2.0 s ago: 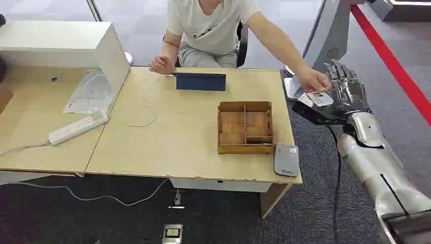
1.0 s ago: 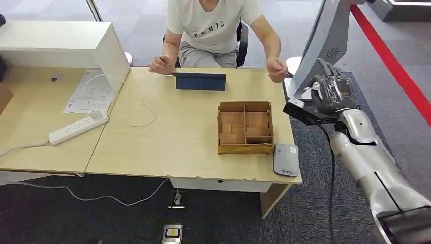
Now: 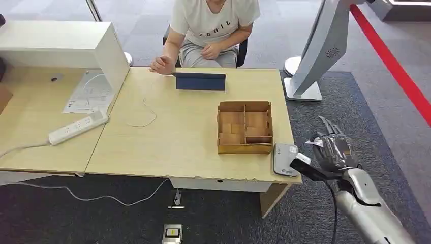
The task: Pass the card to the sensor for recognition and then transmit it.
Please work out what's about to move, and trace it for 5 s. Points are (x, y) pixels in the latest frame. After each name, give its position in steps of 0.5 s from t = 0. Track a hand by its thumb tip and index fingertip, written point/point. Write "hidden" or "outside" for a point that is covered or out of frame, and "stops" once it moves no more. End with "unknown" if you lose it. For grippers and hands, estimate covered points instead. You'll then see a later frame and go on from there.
white card: (315, 142) (306, 152) (298, 156) (292, 155) (298, 163) (310, 173) (316, 146) (299, 100) (278, 82) (264, 80) (250, 79)
robot hand: (315, 146)/(314, 137) (306, 156)/(305, 146) (299, 160)/(295, 150) (292, 160)/(288, 150) (298, 167)/(294, 158) (311, 177)/(307, 168) (317, 150)/(313, 141) (298, 105)/(293, 97) (276, 92)/(271, 80) (260, 97)/(257, 79) (245, 103)/(243, 78)
human hand on the right: (203, 49)/(201, 55) (203, 49)/(201, 55) (203, 49)/(201, 55) (203, 49)/(201, 55) (203, 49)/(200, 55) (203, 49)/(200, 55) (205, 49)/(202, 55) (231, 47)/(234, 60) (247, 51)/(253, 65) (246, 58)/(252, 69) (245, 66)/(251, 73)

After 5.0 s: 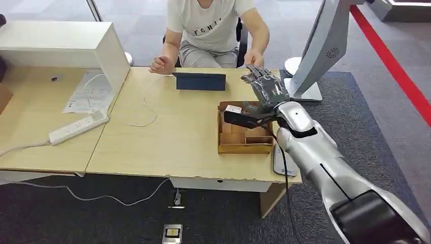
white card: (249, 79) (247, 80) (245, 80) (246, 85) (246, 87) (246, 87) (246, 86) hidden hidden hidden hidden
robot hand: (244, 103)/(242, 78) (278, 97)/(281, 72) (342, 100)/(345, 77) (347, 121)/(349, 93) (293, 159)/(299, 126) (260, 179)/(266, 141) (252, 180)/(259, 144) (252, 171)/(260, 137) (251, 161)/(260, 125) (251, 150)/(261, 113) (247, 151)/(258, 115)
human hand on the left: (163, 63)/(156, 59) (164, 63)/(157, 58) (164, 63)/(157, 58) (168, 63)/(162, 58) (177, 67)/(181, 65) (181, 69)/(188, 69) stops
human hand on the right: (245, 67)/(251, 73) (242, 74)/(247, 78) (237, 71)/(244, 76) (239, 85)/(248, 90) stops

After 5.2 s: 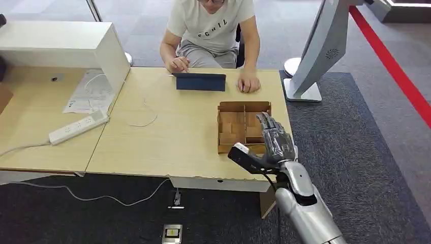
robot hand: (246, 152)/(257, 116) (249, 158)/(257, 123) (252, 161)/(259, 126) (254, 164)/(259, 129) (253, 164)/(256, 128) (252, 162)/(255, 126) (252, 160)/(254, 124) (255, 159)/(257, 124) (259, 148)/(256, 137) (256, 148)/(255, 138) (252, 146)/(251, 138)
human hand on the left: (181, 69)/(187, 69) (180, 68)/(187, 69) (180, 69)/(187, 70) (180, 70)/(187, 70) (181, 67)/(191, 68) (182, 67)/(192, 69) (182, 68)/(194, 71) (181, 69)/(189, 71) (181, 68)/(189, 67) (179, 67)/(182, 66) (177, 65)/(172, 62)

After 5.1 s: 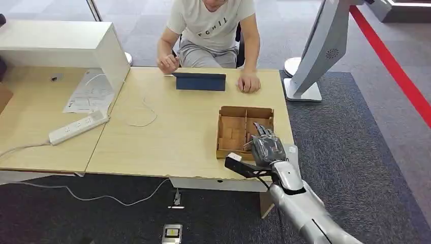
tan card: (251, 143) (241, 134) (233, 126) (229, 103) (224, 84) (224, 88) hidden hidden (243, 79) hidden hidden
robot hand: (251, 146)/(250, 138) (242, 136)/(240, 128) (235, 128)/(231, 119) (231, 105)/(226, 94) (225, 85)/(221, 74) (224, 89)/(220, 78) (221, 96)/(217, 78) (223, 96)/(227, 63) (300, 108)/(312, 77) outside outside
human hand on the left: (176, 65)/(170, 61) (177, 65)/(175, 62) (175, 66)/(172, 62) (165, 66)/(157, 62) (156, 67)/(148, 62) stops
human hand on the right: (239, 88)/(245, 91) (239, 88)/(245, 91) (239, 88)/(245, 91) (231, 75)/(236, 81) (221, 68)/(227, 75) (223, 71)/(229, 79) (225, 73)/(230, 81) (235, 68)/(240, 75) (240, 69)/(245, 76) (234, 75)/(240, 84) (230, 74)/(237, 86)

